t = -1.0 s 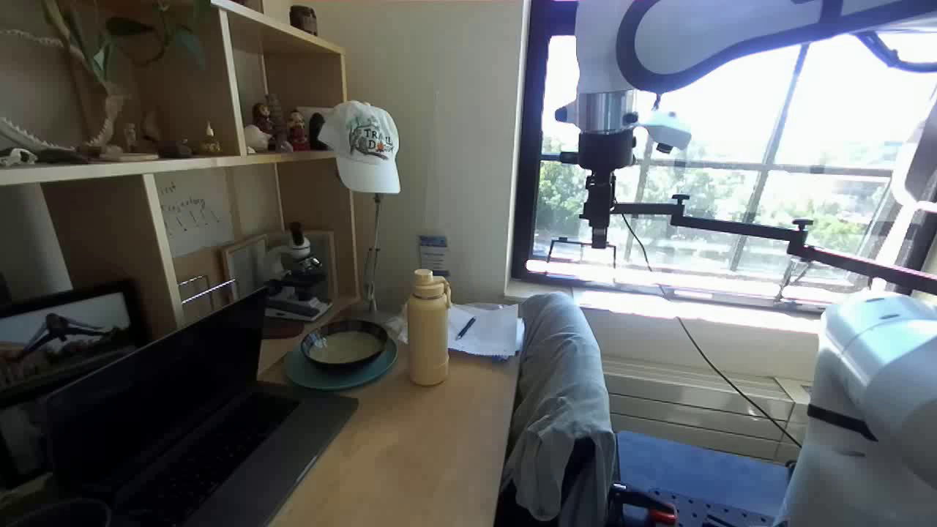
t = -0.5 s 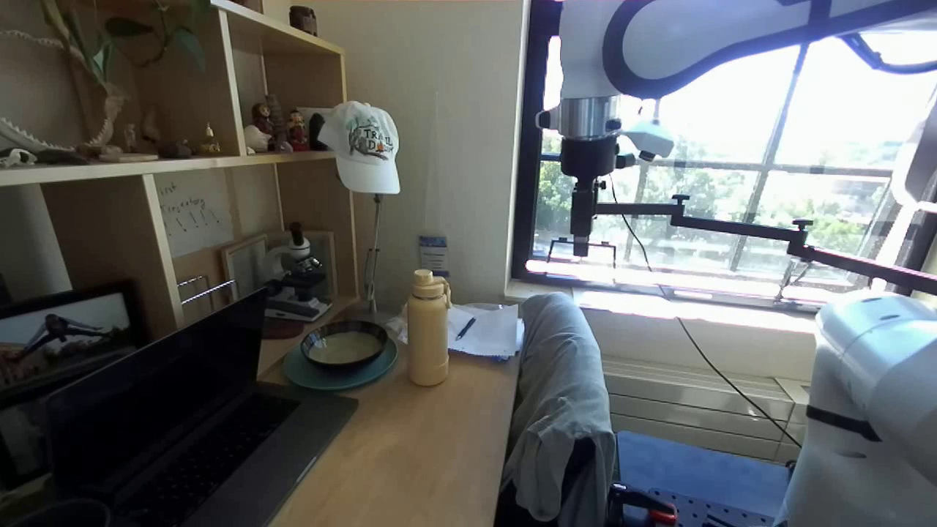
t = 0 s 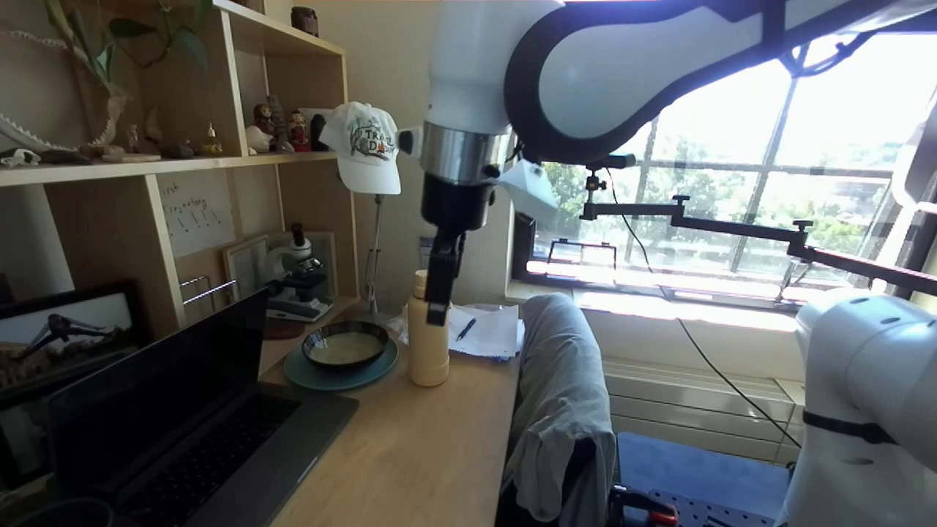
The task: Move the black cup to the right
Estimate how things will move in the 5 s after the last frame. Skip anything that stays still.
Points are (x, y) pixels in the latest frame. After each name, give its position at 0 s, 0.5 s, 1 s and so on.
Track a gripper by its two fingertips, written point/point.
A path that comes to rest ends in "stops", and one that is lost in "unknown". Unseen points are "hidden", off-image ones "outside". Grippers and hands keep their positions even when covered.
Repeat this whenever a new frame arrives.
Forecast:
black cup with handle: (64, 523) (64, 523) (64, 523) (64, 523) (64, 523) (64, 523) (64, 523) (64, 522) (59, 507) (106, 471) (253, 412)
gripper: (446, 281)/(437, 318) (281, 343)/(262, 409) (264, 364)/(246, 432) (127, 472)/outside outside outside outside outside outside (80, 498)/(78, 503) (248, 393)/(247, 396)

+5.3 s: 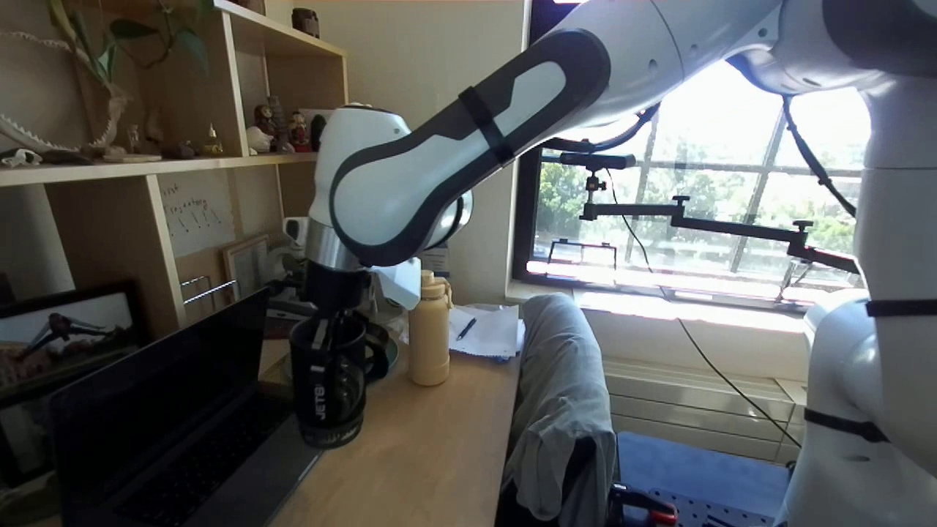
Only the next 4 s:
black cup with handle: (332, 381) (414, 374) (455, 366) (470, 358) (456, 364) (448, 372) (449, 378) stops
gripper: (316, 377)/(315, 379) (401, 371)/(399, 373) (448, 362)/(446, 364) (455, 349)/(453, 350) (435, 352)/(433, 353) (428, 366)/(426, 367) (435, 357)/(417, 369) (379, 322)/(350, 348) (279, 268)/(245, 306)

